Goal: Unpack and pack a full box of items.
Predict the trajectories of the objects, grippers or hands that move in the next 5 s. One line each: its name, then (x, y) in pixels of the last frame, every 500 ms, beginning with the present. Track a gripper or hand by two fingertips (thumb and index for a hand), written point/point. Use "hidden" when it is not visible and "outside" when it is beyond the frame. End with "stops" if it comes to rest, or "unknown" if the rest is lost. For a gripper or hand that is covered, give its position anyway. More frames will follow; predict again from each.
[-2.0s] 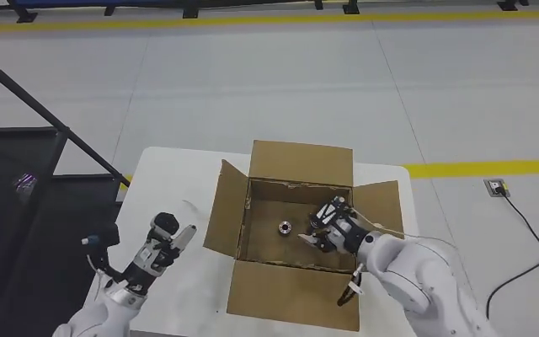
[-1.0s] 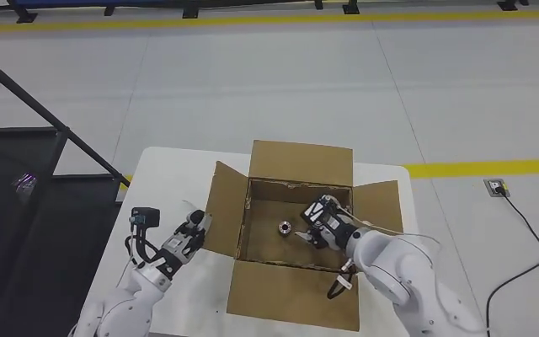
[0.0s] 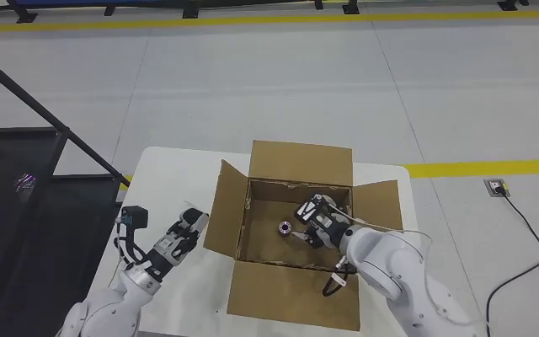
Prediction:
open cardboard box: (296, 228) (296, 228) (296, 228) (286, 233) stops
purple spray can: hidden hidden hidden hidden hidden (308, 225) (308, 225) (340, 219) (379, 211) (419, 203) (409, 214)
robot's left gripper: (199, 211)/(210, 214) (208, 214)/(218, 218) (214, 216)/(214, 216) (200, 218)/(200, 219) (199, 220)/(200, 220) (182, 217)/(205, 226) (173, 217)/(200, 232) (174, 214)/(199, 229) (179, 208)/(202, 224) (176, 205)/(198, 219) (176, 204)/(198, 218)
robot's right gripper: (291, 237)/(326, 198) (291, 238)/(325, 199) (292, 241)/(325, 201) (288, 243)/(321, 202) (286, 242)/(320, 202) (292, 245)/(323, 208) (295, 238)/(316, 214) (301, 217)/(310, 207) (393, 184)/(411, 180) (414, 199)/(429, 197) (403, 210)/(416, 208)

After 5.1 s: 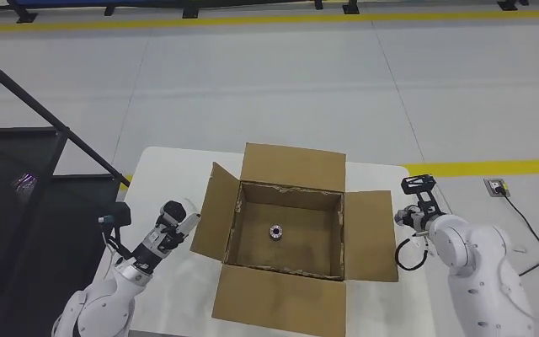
purple spray can: (407, 216) (402, 220) (400, 224) (398, 227) stops
robot's left gripper: (177, 204)/(199, 217) (178, 202)/(200, 215) (179, 203)/(201, 216) (179, 203)/(202, 217) (180, 204)/(203, 217) (187, 205)/(212, 220) (184, 202)/(206, 223) (157, 197)/(175, 217) (149, 205)/(164, 224) (152, 207)/(166, 226) (140, 210)/(152, 229)
robot's right gripper: (402, 211)/(415, 209) (395, 215)/(408, 213) (389, 218)/(411, 214) (382, 218)/(425, 210) (388, 204)/(436, 197) (383, 193)/(439, 182) (377, 205)/(428, 187) (380, 214)/(424, 197) (371, 245)/(404, 227) (354, 258)/(387, 240) (333, 257)/(367, 236)

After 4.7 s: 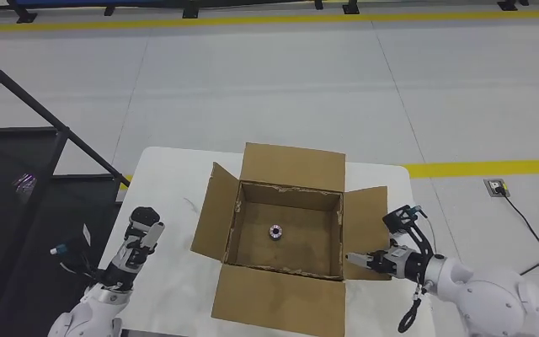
open cardboard box: (286, 233) (272, 229) (263, 224) stops
small metal cylinder: (275, 232) (264, 227) (255, 223) (255, 223) (255, 223) hidden hidden hidden hidden hidden hidden
robot's left gripper: (147, 208)/(160, 227) (135, 212)/(147, 231) (128, 216)/(138, 235) (123, 219)/(130, 239) (120, 228)/(126, 249) (126, 231)/(132, 254) stops
robot's right gripper: (345, 258)/(378, 239) (325, 257)/(360, 234) (311, 246)/(348, 222) (313, 237)/(359, 204) (242, 238)/(283, 203) (226, 232)/(266, 204) (229, 232)/(269, 208) (232, 232)/(269, 212) (247, 222)/(254, 218) (239, 207)/(247, 203) (251, 201)/(260, 198)

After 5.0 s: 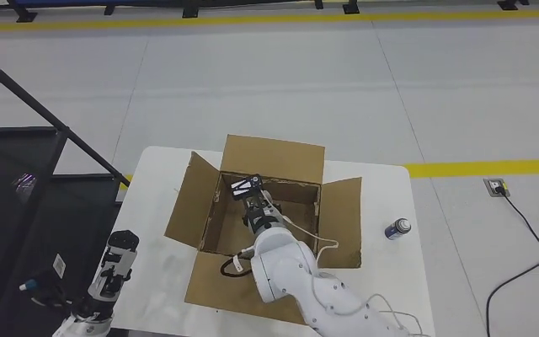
small metal cylinder: hidden hidden (360, 208) (405, 262) (388, 265) stops
robot's left gripper: (126, 231)/(132, 254) (126, 231)/(132, 254) (126, 231)/(132, 254) (126, 231)/(132, 254) (126, 231)/(132, 254) (126, 231)/(132, 254) (126, 231)/(132, 254) (126, 231)/(132, 254) (124, 230)/(130, 252) (115, 237)/(123, 248) (149, 239)/(151, 238)
robot's right gripper: (251, 201)/(260, 198) (254, 196)/(264, 193) (354, 203)/(367, 203) (398, 257)/(409, 260) (384, 259)/(393, 262) (383, 259)/(395, 263) (378, 257)/(396, 263) (370, 253)/(409, 266) (374, 242)/(427, 259) (377, 219)/(438, 239) (379, 218)/(441, 240)

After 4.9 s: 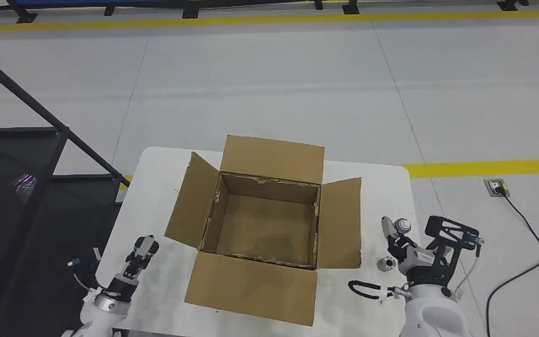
small metal cylinder: (386, 265) (386, 265) (386, 265) (386, 265) (386, 265) (386, 265) (386, 265) (386, 265) (386, 265) (386, 265) (399, 229)
robot's left gripper: (149, 239)/(150, 237) (166, 240)/(161, 232) (190, 239)/(178, 228) (204, 243)/(195, 233) (202, 243)/(193, 235) (157, 235)/(138, 231) (156, 237)/(136, 232) (153, 237)/(127, 232) stops
robot's right gripper: (380, 218)/(441, 240) (377, 218)/(438, 238) (379, 219)/(439, 240) (378, 218)/(437, 238) (376, 220)/(437, 236) (378, 251)/(448, 252) (381, 251)/(444, 260) (369, 268)/(418, 265) (368, 264)/(412, 263) (371, 262)/(401, 262) (391, 249)/(401, 249)

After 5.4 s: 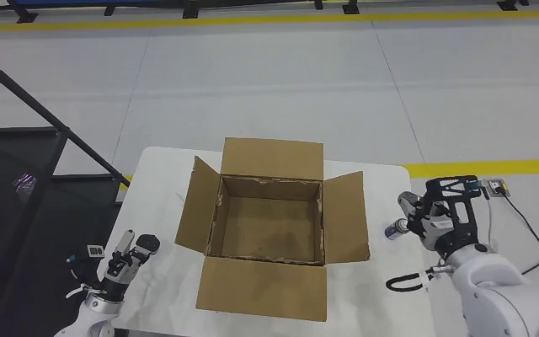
small metal cylinder: (409, 200) hidden hidden hidden hidden (260, 223) stops
purple spray can: (398, 228) (398, 228) (398, 228) (398, 228) (398, 228) (398, 228) (398, 228) (398, 228) (404, 221) (403, 207) (366, 185)
robot's right gripper: (404, 200)/(418, 199) (281, 192)/(291, 186) (248, 223)/(256, 216) (251, 225)/(260, 219) (231, 229)/(269, 205) (240, 228)/(287, 199) (372, 190)/(429, 192) (381, 220)/(427, 226) (392, 221)/(415, 225) (415, 196)/(429, 198) (324, 196)/(340, 189)

